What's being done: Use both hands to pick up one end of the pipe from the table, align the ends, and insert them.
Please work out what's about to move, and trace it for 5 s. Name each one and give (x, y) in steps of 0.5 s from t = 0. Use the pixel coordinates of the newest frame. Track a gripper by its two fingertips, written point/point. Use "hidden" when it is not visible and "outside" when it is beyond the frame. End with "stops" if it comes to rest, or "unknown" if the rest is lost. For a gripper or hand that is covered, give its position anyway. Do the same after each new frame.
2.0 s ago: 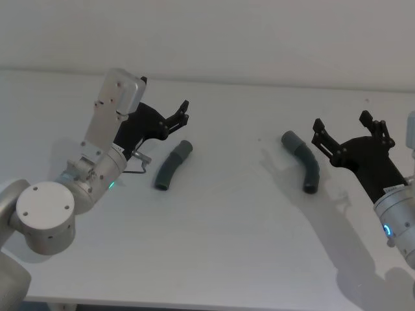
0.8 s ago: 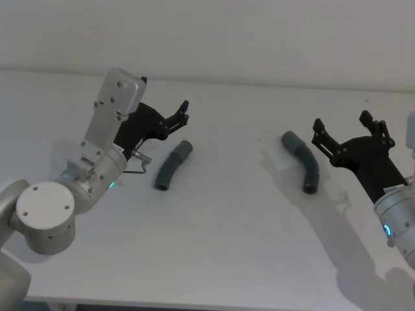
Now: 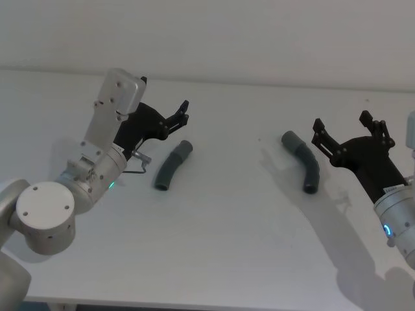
robot's left gripper: (146, 80)/(186, 104) (148, 88)/(187, 111) (149, 113)/(186, 136) (153, 131)/(187, 156) (156, 140)/(187, 166) (159, 143)/(190, 169) (167, 149)/(189, 167) (172, 154)/(182, 163) stops
robot's right gripper: (317, 121)/(362, 112) (317, 121)/(362, 112) (317, 121)/(362, 112) (317, 121)/(362, 112) (317, 121)/(362, 112) (317, 121)/(362, 112) (317, 121)/(362, 112) (317, 121)/(362, 112) (314, 125)/(358, 114) (302, 137)/(343, 126) (292, 145)/(330, 136)

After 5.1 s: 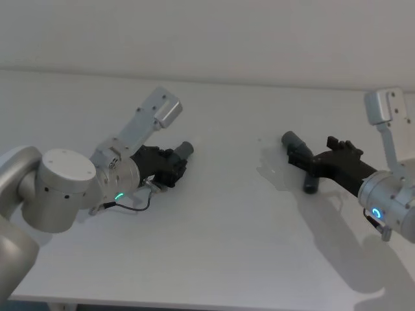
gray hose with white connector: (175, 162) (175, 162) (175, 162) (175, 162) (175, 162) (175, 162) (175, 162) (178, 146) (183, 130) (180, 137) (182, 141)
gray hose with open socket: (304, 160) (304, 160) (304, 160) (303, 160) (296, 160) (292, 162) (292, 163) (290, 151) (290, 135) (287, 137) (283, 154)
robot's left gripper: (172, 154)/(183, 163) (172, 154)/(183, 163) (172, 154)/(183, 163) (172, 154)/(183, 163) (172, 155)/(183, 163) (172, 155)/(183, 163) (172, 154)/(183, 163) (176, 139)/(187, 148) (184, 122)/(194, 133) (181, 128)/(188, 141) (185, 133)/(190, 148)
robot's right gripper: (289, 147)/(328, 138) (281, 154)/(318, 144) (278, 158)/(314, 149) (275, 161)/(311, 151) (280, 159)/(304, 153) (288, 158)/(297, 155) (289, 158)/(295, 156) (286, 146)/(293, 144) (284, 130)/(291, 127) (281, 135)/(287, 129) (278, 154)/(281, 146)

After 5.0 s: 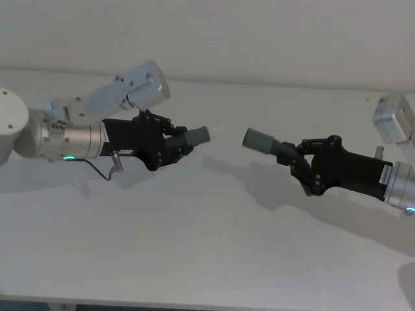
gray hose with white connector: (182, 141) (185, 152) (185, 158) (185, 165) (187, 168) (191, 168) (192, 168) (193, 167) (194, 166) stops
gray hose with open socket: (283, 154) (285, 173) (287, 178) (289, 183) (289, 184) (287, 182) (285, 179) (283, 178) (281, 178) stops
robot's left gripper: (185, 133)/(190, 148) (189, 144)/(191, 160) (186, 157)/(186, 173) (187, 160)/(186, 177) (191, 161)/(190, 178) (194, 161)/(193, 178) (196, 161)/(195, 178) (196, 161)/(196, 177) (198, 160)/(197, 176) (200, 161)/(199, 178) (201, 166)/(201, 182)
robot's right gripper: (278, 154)/(281, 146) (280, 174)/(282, 166) (285, 183)/(286, 175) (285, 187)/(286, 178) (283, 187)/(284, 178) (281, 184)/(282, 176) (279, 181)/(280, 173) (276, 180)/(278, 172) (275, 180)/(276, 172) (273, 179)/(275, 170) (273, 176)/(274, 168)

